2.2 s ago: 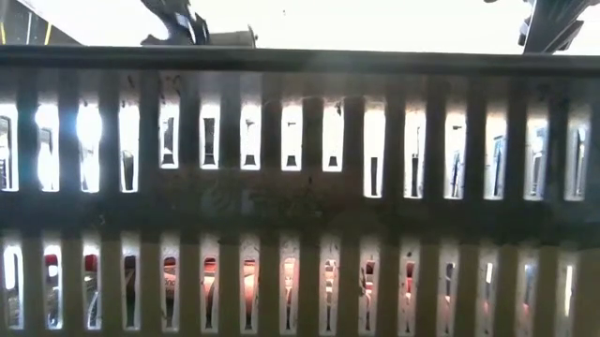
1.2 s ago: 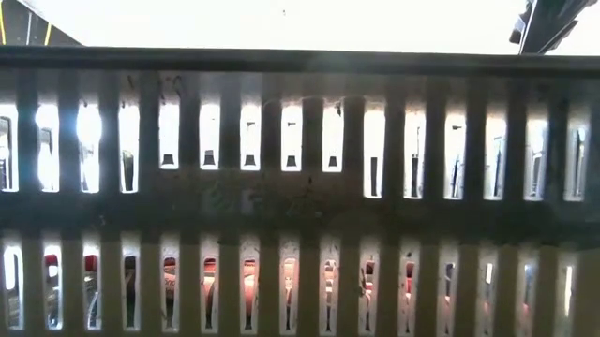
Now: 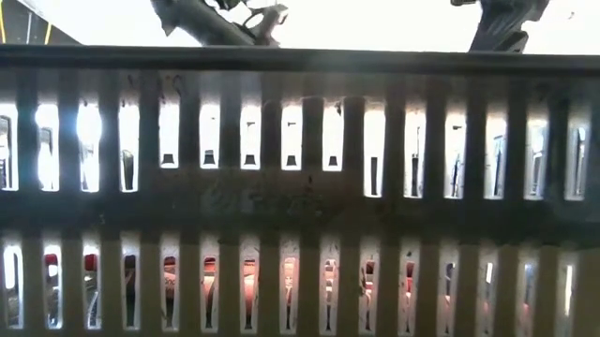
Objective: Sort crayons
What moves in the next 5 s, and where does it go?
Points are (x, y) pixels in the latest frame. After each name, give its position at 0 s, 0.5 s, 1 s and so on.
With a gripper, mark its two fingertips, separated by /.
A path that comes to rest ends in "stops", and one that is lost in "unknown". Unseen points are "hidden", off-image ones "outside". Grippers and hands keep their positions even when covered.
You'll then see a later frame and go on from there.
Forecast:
left gripper: (258, 131)/(286, 131) (281, 183)/(309, 183) (287, 198)/(314, 198) (292, 201)/(315, 201) (295, 201)/(318, 201) (295, 201)/(317, 201) stops
right gripper: (469, 86)/(476, 88) (459, 94)/(467, 95) (464, 103)/(471, 104) (468, 111)/(476, 111) (478, 114)/(486, 114) (487, 116)/(495, 116) (496, 117)/(504, 117) (502, 118)/(509, 118) stops

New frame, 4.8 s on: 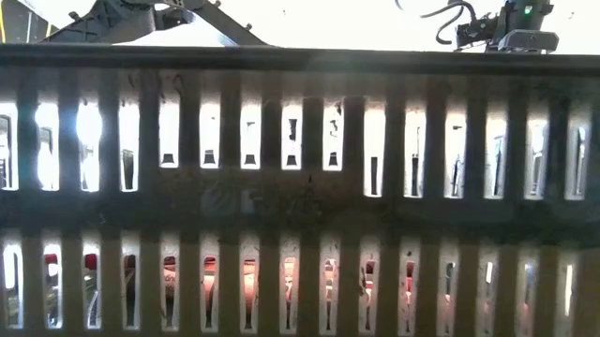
black slotted basket: (285, 215) (285, 215) (285, 215) (285, 215) (285, 215) (285, 215) (285, 215) (285, 215) (285, 215) (282, 162) (276, 169)
left gripper: (295, 201)/(314, 201) (294, 201)/(313, 201) (291, 201)/(309, 201) (281, 201)/(300, 201) (277, 201)/(295, 201) stops
right gripper: (502, 119)/(510, 119) (499, 118)/(507, 118) (495, 118)/(503, 118) (487, 120)/(495, 120) (471, 116)/(478, 116) (469, 118)/(476, 118) (464, 126)/(472, 126) (470, 116)/(477, 116) (471, 112)/(478, 112) stops

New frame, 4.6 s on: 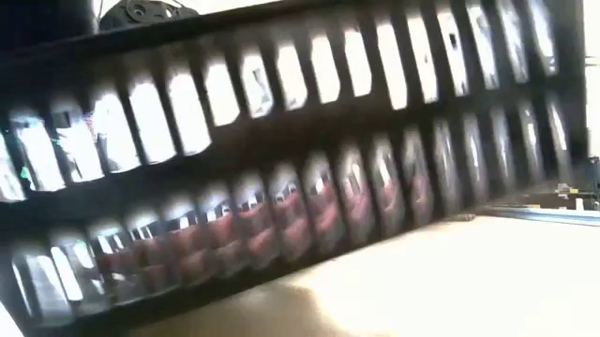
black slotted basket: (281, 152) (275, 173) (268, 194) (267, 198) (267, 210) (234, 197) (234, 197) (234, 197) (237, 197) (254, 197) (297, 197)

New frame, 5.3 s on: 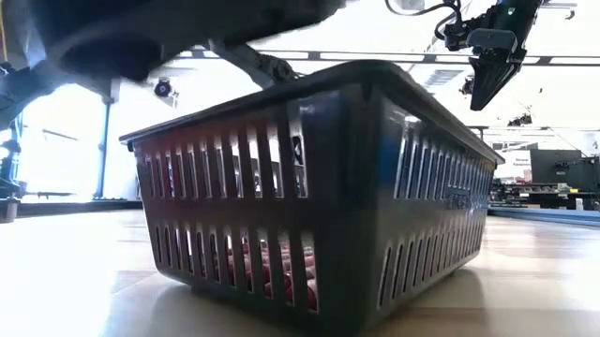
black slotted basket: (317, 197) (317, 197) (336, 198) stops
left gripper: (277, 198)/(295, 198) (277, 206)/(295, 206) (277, 206)/(295, 206) (282, 203)/(300, 203) (287, 201)/(305, 201) (291, 198)/(309, 198) (292, 191)/(309, 191) (288, 177)/(304, 176) (264, 133)/(275, 131) (239, 89)/(247, 86) outside
right gripper: (472, 110)/(479, 110) (472, 110)/(479, 110) (472, 110)/(479, 110) (456, 104)/(465, 105) (441, 98)/(450, 99) (422, 94)/(431, 95) (409, 94)/(421, 97) (393, 102)/(408, 106) (368, 143)/(387, 146) (343, 185)/(365, 185) (335, 205)/(354, 205)

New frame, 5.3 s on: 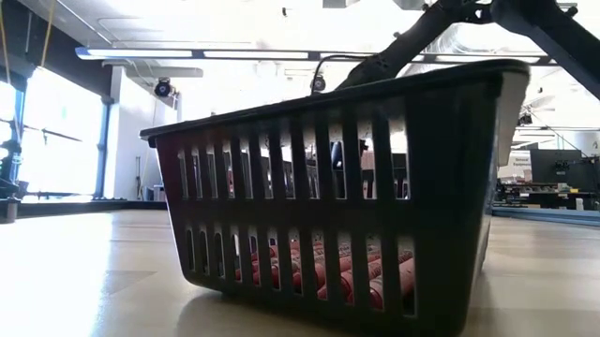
dark crayon: hidden hidden hidden hidden (311, 17) (308, 20) (303, 34) hidden hidden hidden hidden
left gripper: outside outside (168, 20)/(175, 14) (269, 43)/(274, 35) (306, 23)/(309, 8) (309, 20)/(312, 4) (271, 24)/(275, 18) (150, 28)/(155, 21) outside outside outside
right gripper: (337, 210)/(352, 210) (339, 210)/(346, 210) (339, 192)/(346, 192) (316, 77)/(322, 80) (309, 17)/(313, 21) (313, 16)/(318, 22) (347, 14)/(355, 26) (391, 14)/(401, 28) (388, 20)/(397, 33) (374, 57)/(385, 65) (331, 157)/(351, 159)

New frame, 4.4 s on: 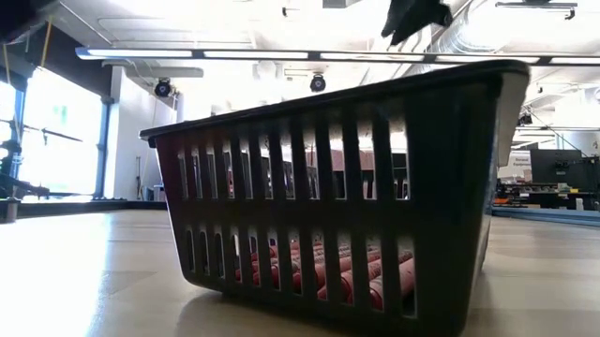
right gripper: (382, 36)/(392, 46) (340, 137)/(358, 140) (314, 200)/(335, 200) (314, 208)/(329, 208) (323, 203)/(331, 203) (362, 132)/(369, 132) (455, 28)/(461, 26) outside outside outside (445, 150)/(464, 150)

